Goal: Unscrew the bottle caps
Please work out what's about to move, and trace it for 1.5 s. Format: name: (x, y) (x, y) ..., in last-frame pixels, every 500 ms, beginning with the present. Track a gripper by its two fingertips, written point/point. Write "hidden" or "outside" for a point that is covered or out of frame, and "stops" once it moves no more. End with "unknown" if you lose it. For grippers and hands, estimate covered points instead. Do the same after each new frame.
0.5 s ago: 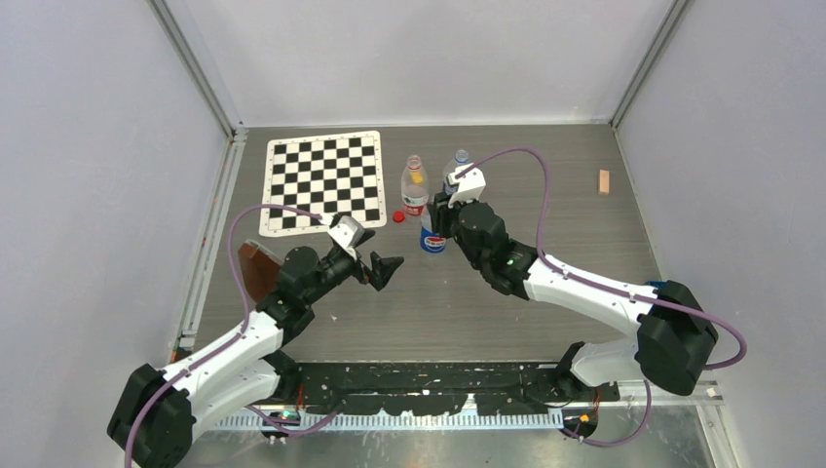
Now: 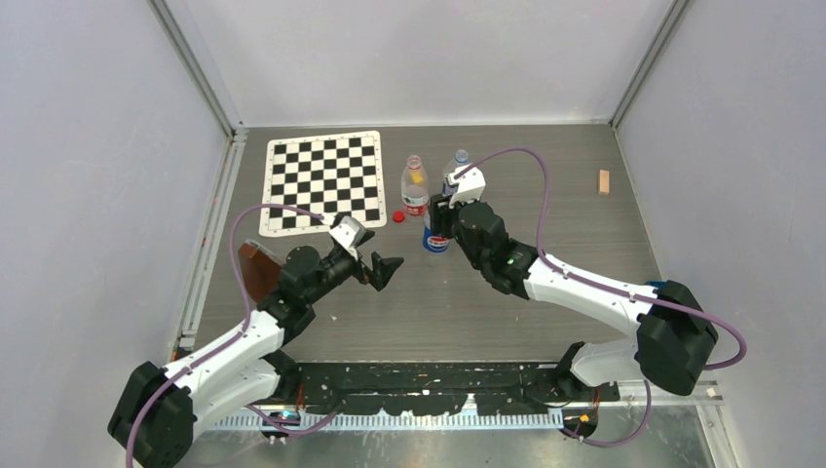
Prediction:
robot's left gripper: (374, 233)/(402, 257) (374, 234)/(402, 258) (371, 233)/(400, 257) (352, 228)/(386, 244)
robot's right gripper: (430, 206)/(452, 200) (427, 207)/(456, 199) (425, 207)/(458, 197) (461, 187)/(497, 183)

